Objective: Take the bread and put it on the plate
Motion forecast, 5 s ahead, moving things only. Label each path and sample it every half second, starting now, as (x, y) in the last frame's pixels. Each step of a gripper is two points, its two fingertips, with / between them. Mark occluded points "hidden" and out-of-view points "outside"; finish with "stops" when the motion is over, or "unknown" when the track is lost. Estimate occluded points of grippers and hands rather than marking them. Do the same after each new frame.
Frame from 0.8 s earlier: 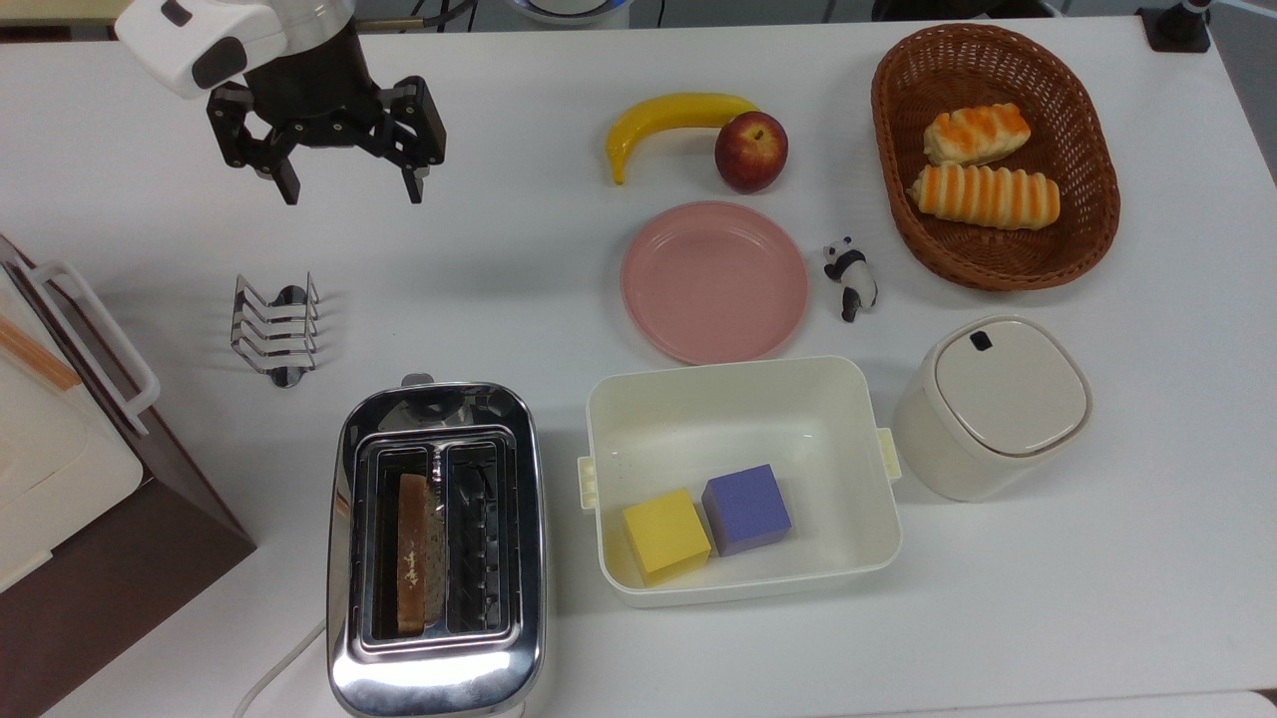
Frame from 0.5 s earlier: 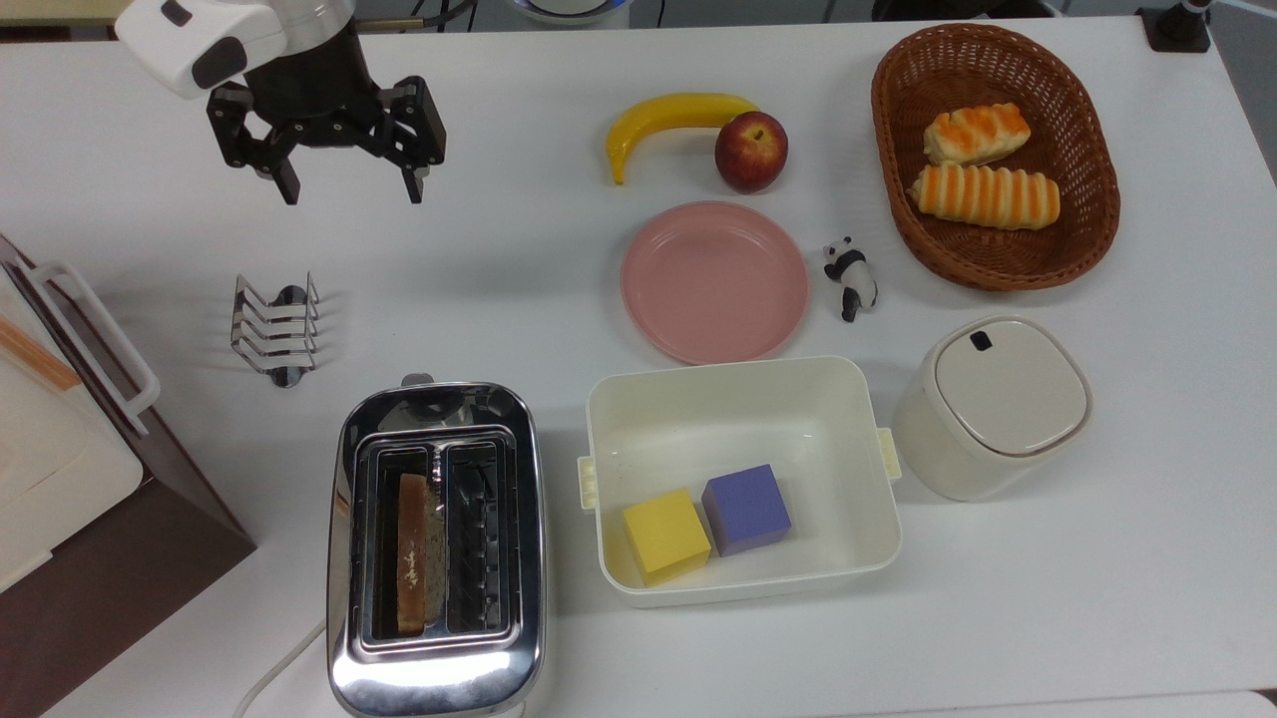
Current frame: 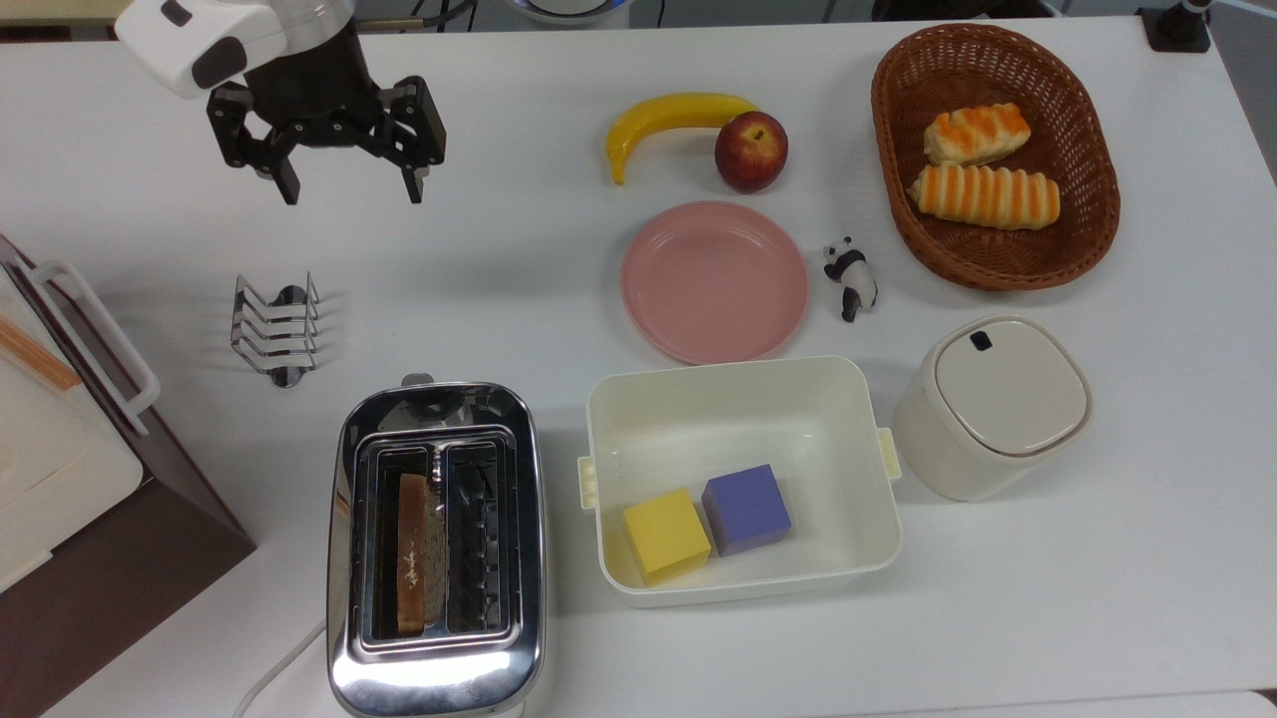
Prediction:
slice of brown bread: (419, 552) (419, 552) (419, 552) (419, 552) (419, 552) (420, 553) (419, 555) (408, 559) (372, 542) (359, 449) (405, 343)
gripper: (299, 197)/(412, 196) (301, 200)/(414, 198) (288, 272)/(402, 283) (304, 367)/(414, 386) (375, 465)/(484, 482) (409, 494)/(474, 503) (425, 501)/(434, 502) (417, 500)/(425, 501) (392, 463)/(401, 464) (320, 374)/(330, 376) (403, 271)/(413, 273)

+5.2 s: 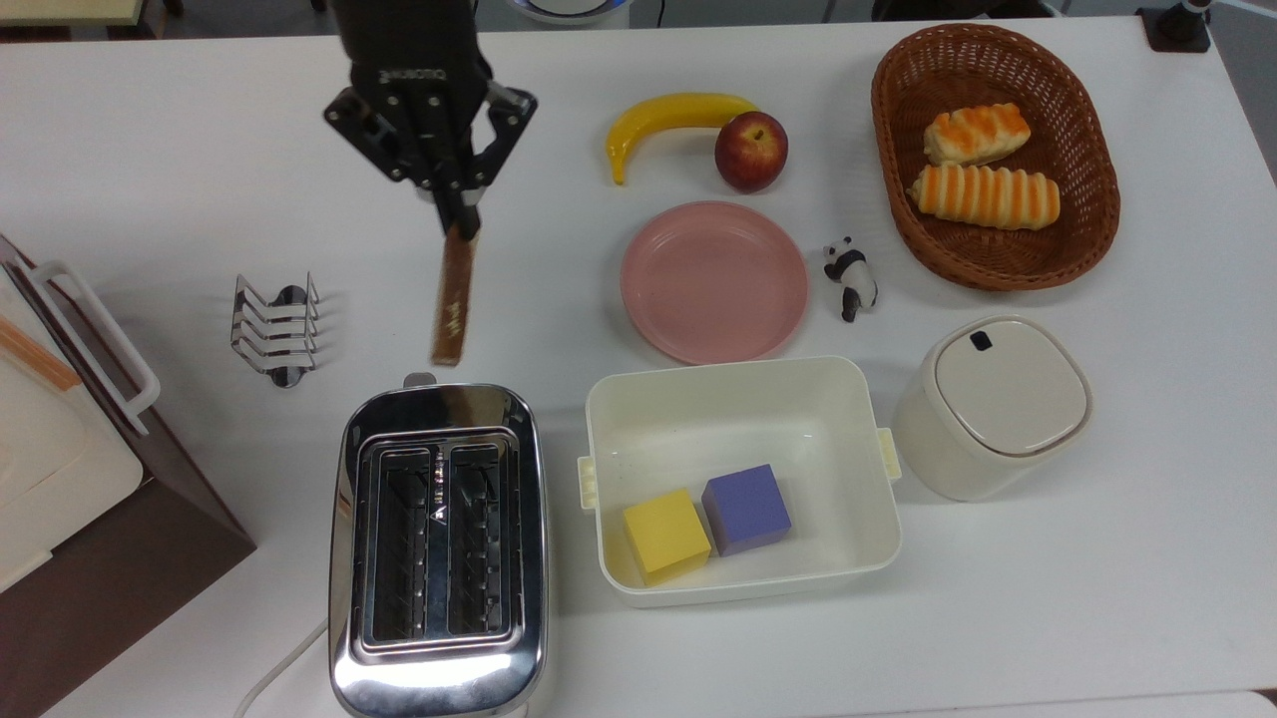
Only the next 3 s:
slice of brown bread: (455, 291) (559, 242) (638, 253) (683, 273) (716, 288) (728, 305) (728, 305)
gripper: (451, 234)/(460, 235) (570, 196)/(579, 196) (657, 216)/(665, 215) (710, 242)/(717, 241) (727, 243)/(773, 232) (696, 245)/(789, 224) (544, 184)/(651, 174)

